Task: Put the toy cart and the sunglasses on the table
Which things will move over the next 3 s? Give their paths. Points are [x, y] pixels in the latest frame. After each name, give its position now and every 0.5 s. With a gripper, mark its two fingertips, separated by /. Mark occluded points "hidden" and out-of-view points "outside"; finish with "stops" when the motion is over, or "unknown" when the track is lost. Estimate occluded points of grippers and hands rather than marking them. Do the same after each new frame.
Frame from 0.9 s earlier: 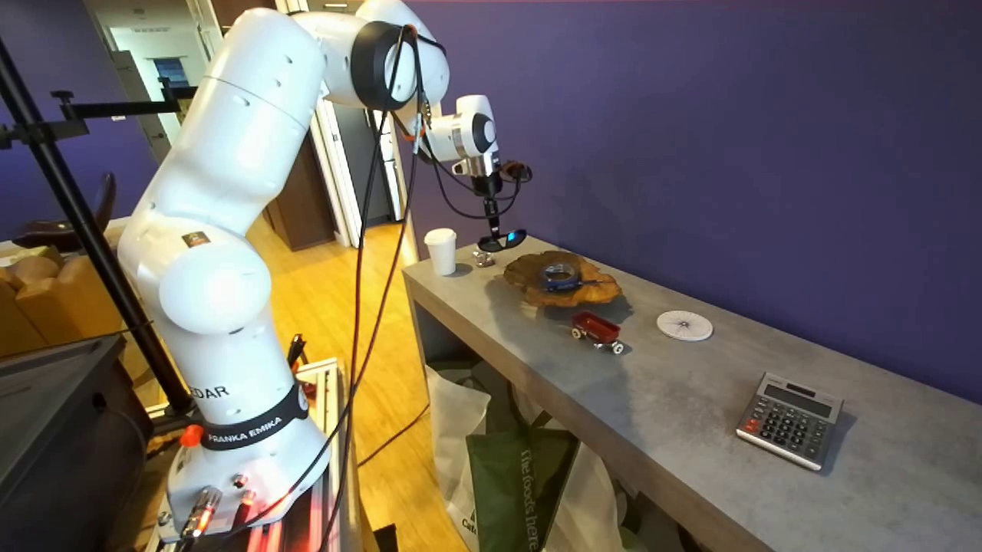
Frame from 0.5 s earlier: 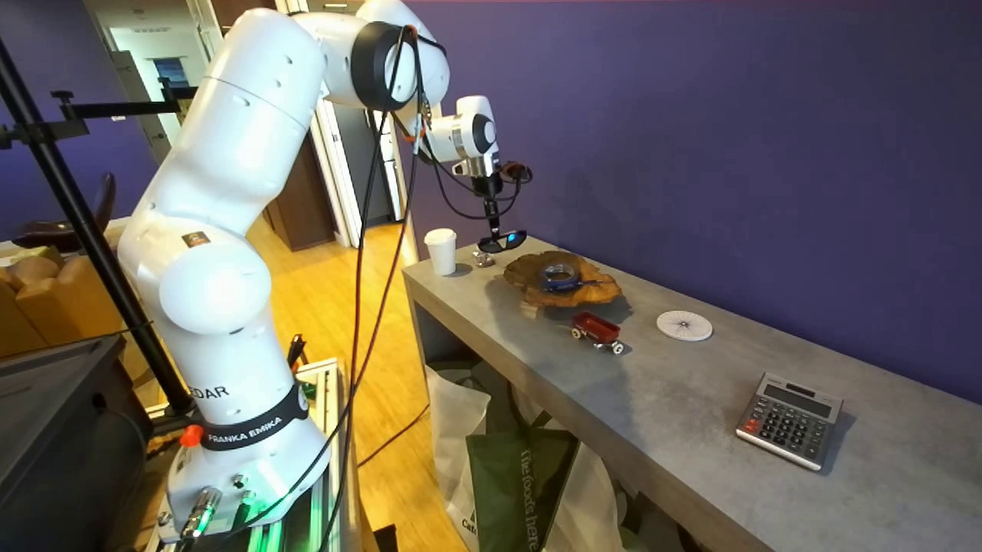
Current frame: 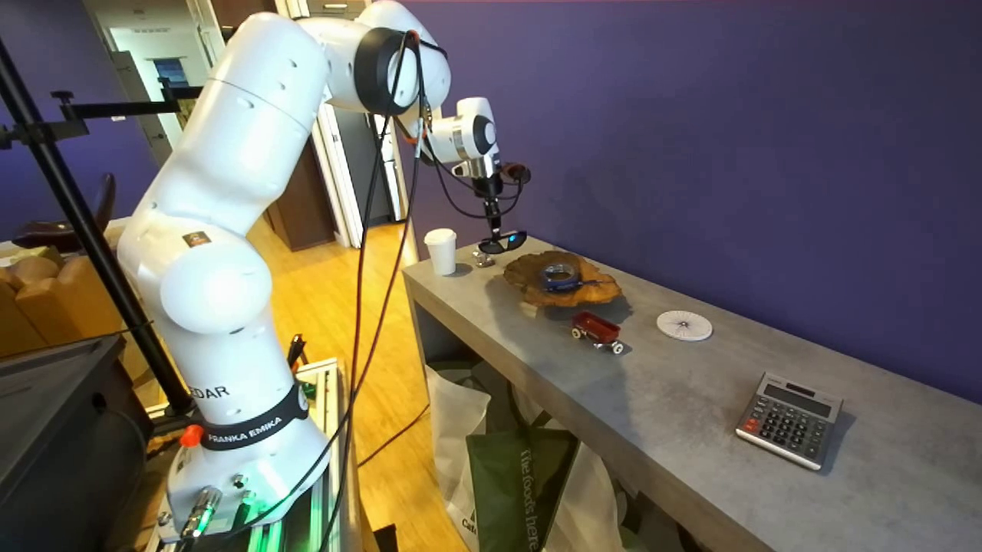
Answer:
dark sunglasses: [502, 242] [503, 246] [500, 254] [498, 260] [495, 266] stops
gripper: [498, 239]/[499, 240] [499, 242]/[499, 243] [497, 250]/[498, 251] [494, 256]/[496, 256] [490, 264]/[492, 264] [487, 250]/[497, 254] [489, 216]/[501, 223]

